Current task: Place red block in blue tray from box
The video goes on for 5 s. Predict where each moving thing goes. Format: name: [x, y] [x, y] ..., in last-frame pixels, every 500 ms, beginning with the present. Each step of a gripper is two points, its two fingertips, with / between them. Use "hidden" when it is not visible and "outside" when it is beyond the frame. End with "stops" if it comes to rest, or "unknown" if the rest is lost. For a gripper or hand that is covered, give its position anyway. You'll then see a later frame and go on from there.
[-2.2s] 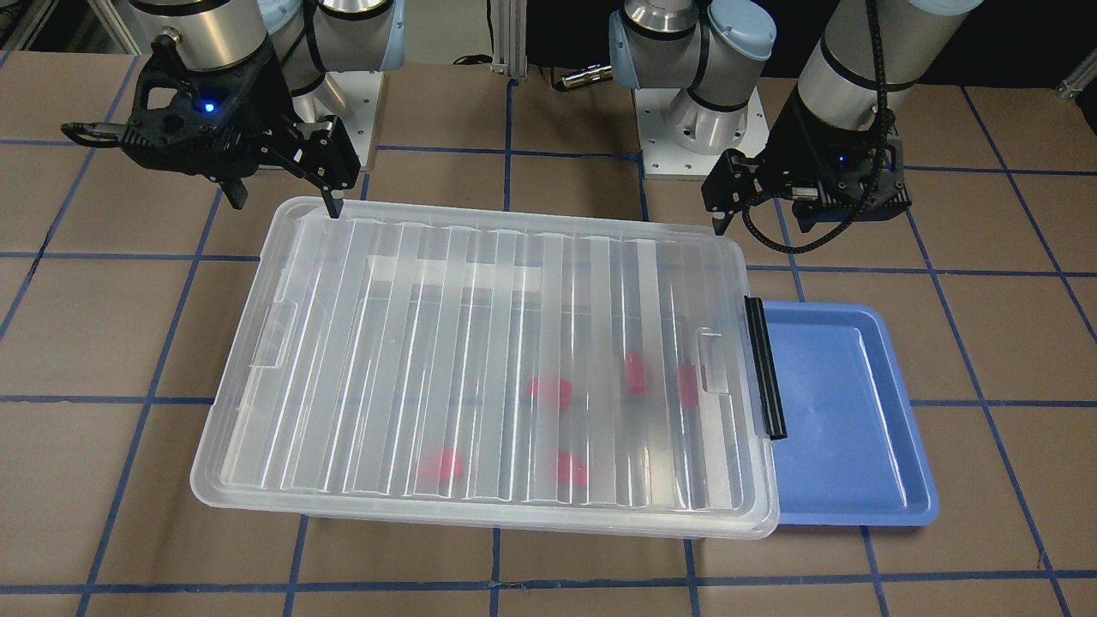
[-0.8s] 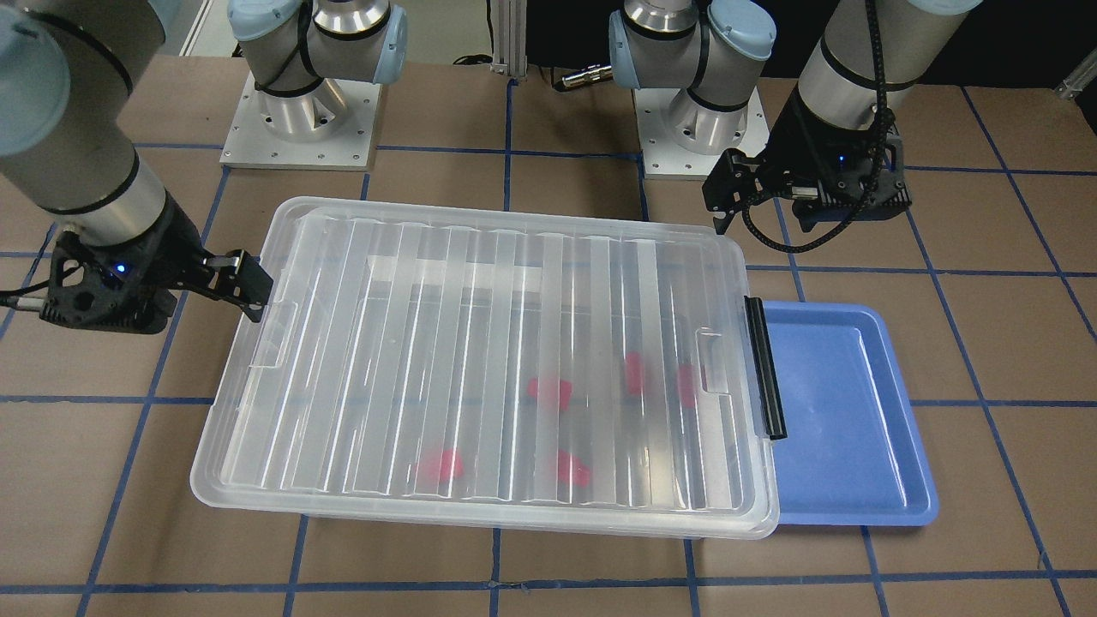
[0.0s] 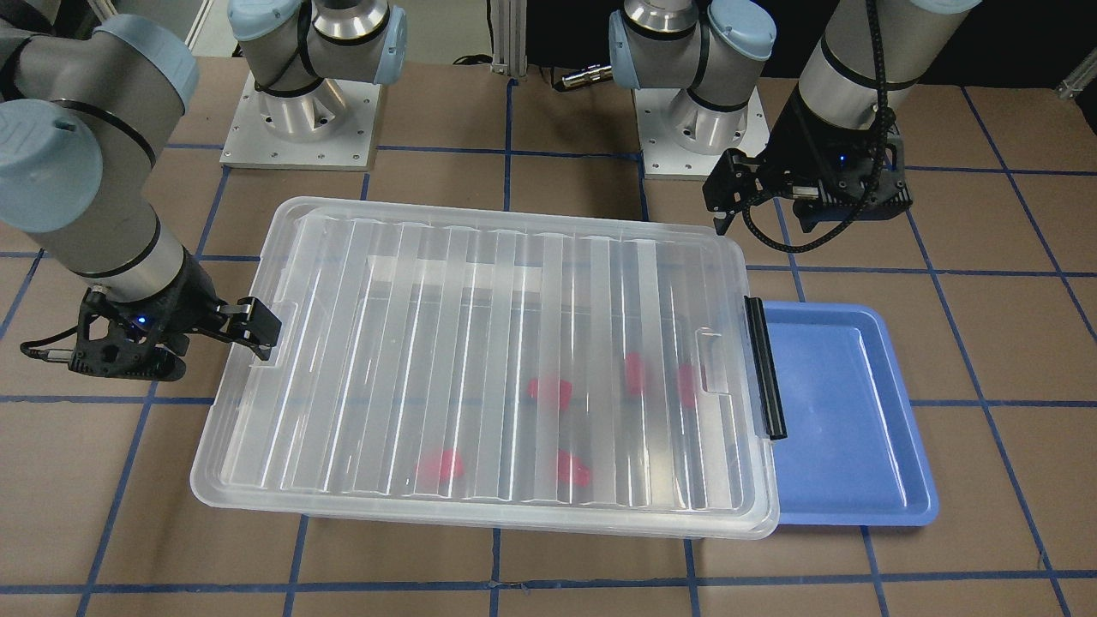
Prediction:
clear plastic box lid: [497, 357] [475, 355] [437, 352] [389, 348] [341, 344] [307, 340] [292, 338] stops
robot's left gripper: [799, 226]/[722, 229] [800, 227]/[722, 229] [800, 229]/[723, 231] [815, 238]/[739, 242] [786, 253]/[710, 254] [737, 280]/[664, 277] [693, 305]/[637, 305] [676, 318]/[633, 319] [668, 339]/[626, 340] [665, 359]/[624, 361] [662, 368]/[622, 370]
robot's right gripper: [264, 352]/[188, 349] [232, 354]/[156, 352] [190, 357]/[112, 358] [132, 352]/[53, 355] [80, 342]/outside [55, 335]/outside [37, 331]/outside [21, 330]/outside outside outside [6, 191]/outside

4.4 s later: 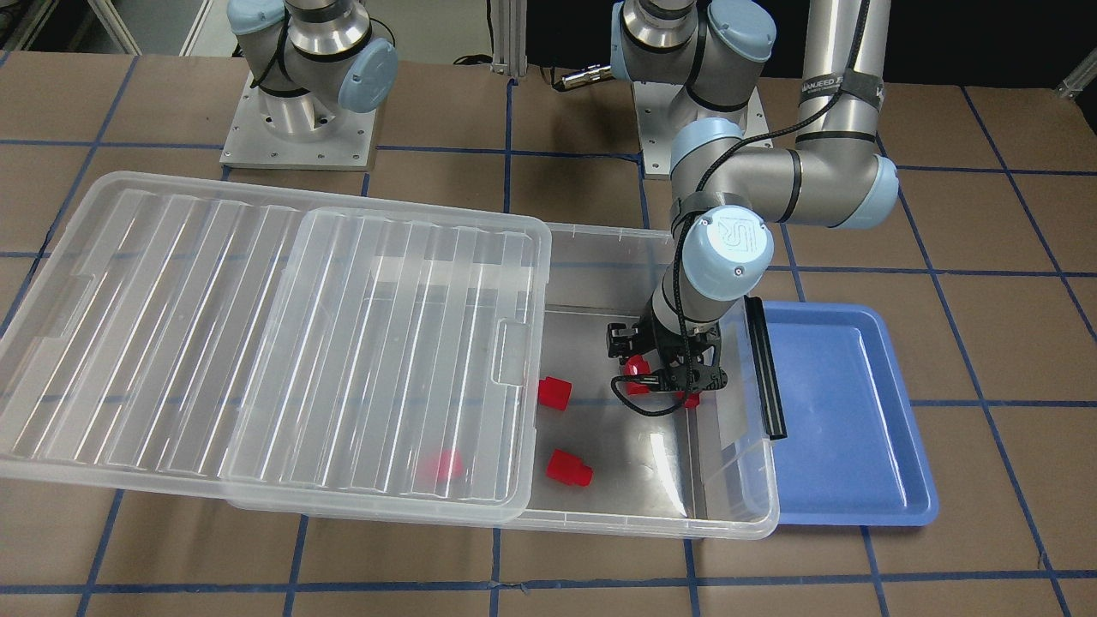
red block: [636, 372] [638, 374] [640, 376] [643, 379] [700, 366] [759, 353] [812, 347] [835, 371] [858, 395] [846, 403] [836, 408]
robot's left gripper: [665, 358]/[624, 359] [662, 366]/[622, 368] [657, 375]/[622, 377] [648, 377]/[631, 379] [670, 366]/[650, 368] [765, 335]/[742, 337] [881, 342]/[860, 343] [876, 369]/[857, 368] [866, 391]/[847, 389] [849, 406]/[831, 403] [843, 409]/[823, 406]
robot's right gripper: outside outside [125, 193]/[19, 185] [192, 193]/[90, 181] [233, 195]/[135, 180] [300, 207]/[207, 195] [304, 210]/[211, 200] stops

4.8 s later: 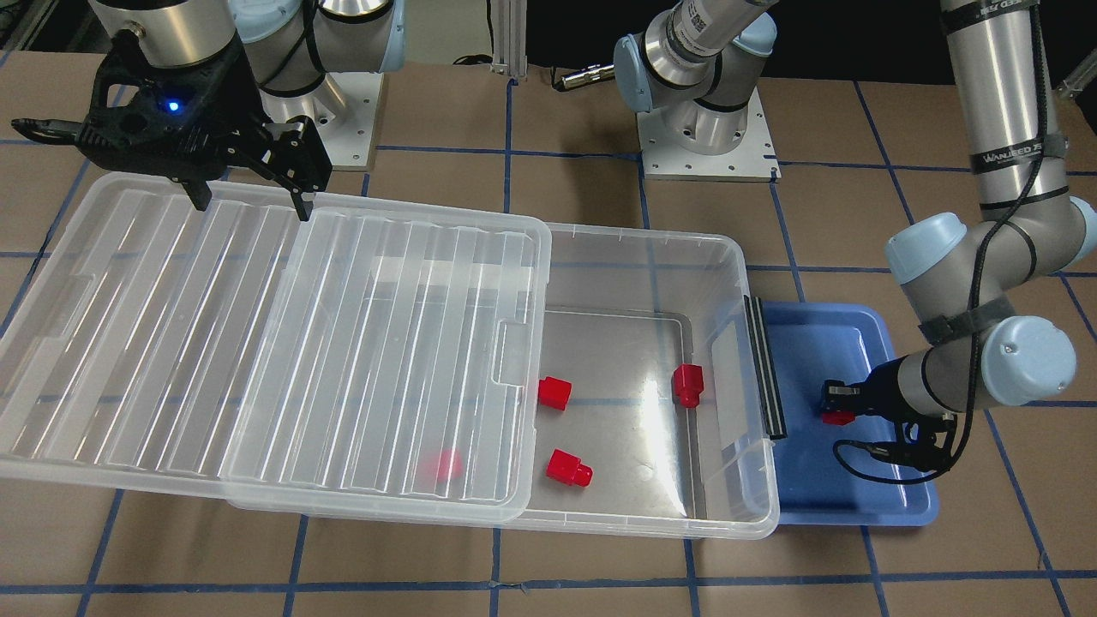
robot's left gripper: [842, 408]/[825, 406] [858, 411]/[818, 405] [907, 396]/[842, 389] [908, 342]/[829, 338] [853, 275]/[770, 268] [803, 248]/[723, 239] [798, 231]/[719, 222] [798, 223]/[719, 214] stops
robot's right gripper: [302, 214]/[209, 204] [302, 213]/[209, 204] [302, 214]/[209, 205] [302, 214]/[209, 205] [301, 214]/[208, 205] [301, 214]/[208, 205] [301, 214]/[208, 205] [278, 219]/[182, 213] [94, 230]/outside outside [4, 271]/outside

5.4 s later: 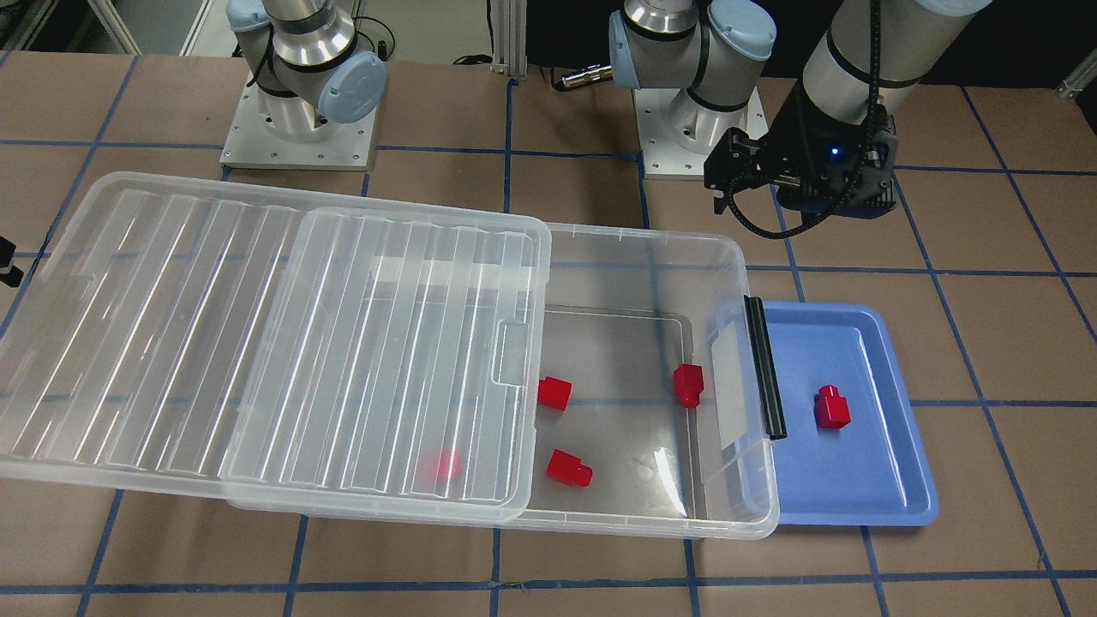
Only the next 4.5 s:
clear plastic box lid: [288, 338] [300, 338] [341, 342] [385, 346] [429, 351] [455, 353] [479, 355] [494, 357] stops
robot's right gripper: [18, 284]/outside [43, 296]/outside [82, 307]/[8, 311] [126, 316]/[53, 319] [179, 325]/[107, 326] [216, 328]/[144, 328] [231, 329]/[160, 330] [188, 313]/[107, 314] [140, 213]/[45, 209] [240, 197]/[148, 189]

